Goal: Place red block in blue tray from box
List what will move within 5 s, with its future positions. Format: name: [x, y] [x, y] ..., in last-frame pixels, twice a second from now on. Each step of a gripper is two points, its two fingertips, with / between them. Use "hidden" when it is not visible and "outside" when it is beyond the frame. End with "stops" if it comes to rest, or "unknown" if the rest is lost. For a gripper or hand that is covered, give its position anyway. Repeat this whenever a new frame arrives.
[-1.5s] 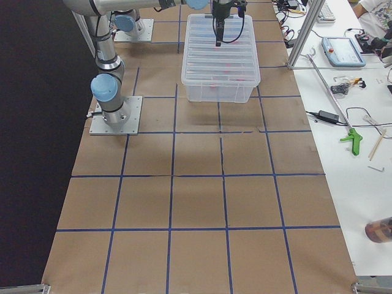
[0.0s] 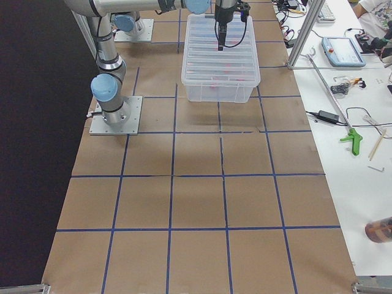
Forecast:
clear plastic box lid: [220, 47] [220, 47] [220, 47] [220, 47] [221, 49] [221, 52] [221, 57] [221, 62] [222, 67] [222, 70] [222, 72]
robot's left gripper: outside outside outside outside outside outside outside outside outside outside [221, 1]/[206, 1]
robot's right gripper: [222, 47]/[221, 60] [222, 67]/[221, 80] [218, 76]/[217, 89] [214, 81]/[214, 93] [213, 83]/[215, 96] [216, 88]/[218, 102] [216, 96]/[218, 110] [215, 102]/[217, 117] [215, 109]/[216, 124] [214, 116]/[214, 131] [218, 109]/[217, 125]

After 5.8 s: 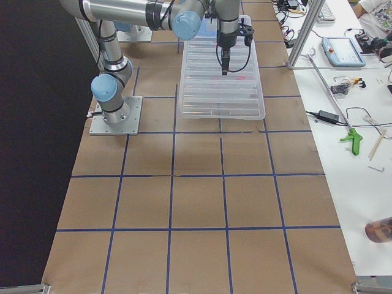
robot's left gripper: [225, 25]/[211, 24] [222, 37]/[209, 36] [221, 43]/[208, 42] [218, 44]/[212, 44] [221, 35]/[216, 35] [222, 15]/[217, 15] [223, 4]/[217, 3] outside outside [220, 16]/[215, 16] [222, 20]/[217, 20]
robot's right gripper: [225, 56]/[224, 69] [220, 39]/[220, 51] [218, 36]/[218, 48] [217, 37]/[217, 49] [217, 37]/[217, 49] [217, 38]/[216, 50] [220, 46]/[220, 59] [225, 67]/[223, 81] [225, 98]/[223, 114] [224, 122]/[222, 140] [220, 125]/[218, 142]

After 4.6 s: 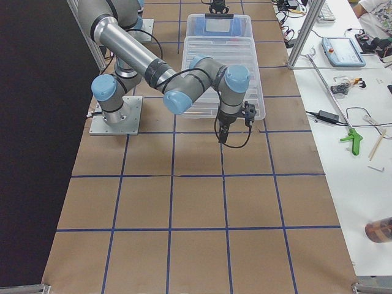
clear plastic box lid: [221, 73] [221, 73] [221, 71] [221, 68] [221, 63] [221, 58] [221, 54] [221, 50] [220, 48] stops
robot's left gripper: [220, 19]/[216, 18] [222, 20]/[216, 20] [226, 4]/[213, 4] outside outside outside outside outside outside outside outside
robot's right gripper: [223, 124]/[221, 141] [220, 124]/[217, 141] [219, 118]/[218, 135] [216, 111]/[215, 127] [216, 106]/[216, 121] [217, 99]/[218, 114] [217, 94]/[219, 109] [217, 90]/[219, 105] [216, 85]/[219, 100] [220, 78]/[223, 93] [221, 58]/[223, 72]

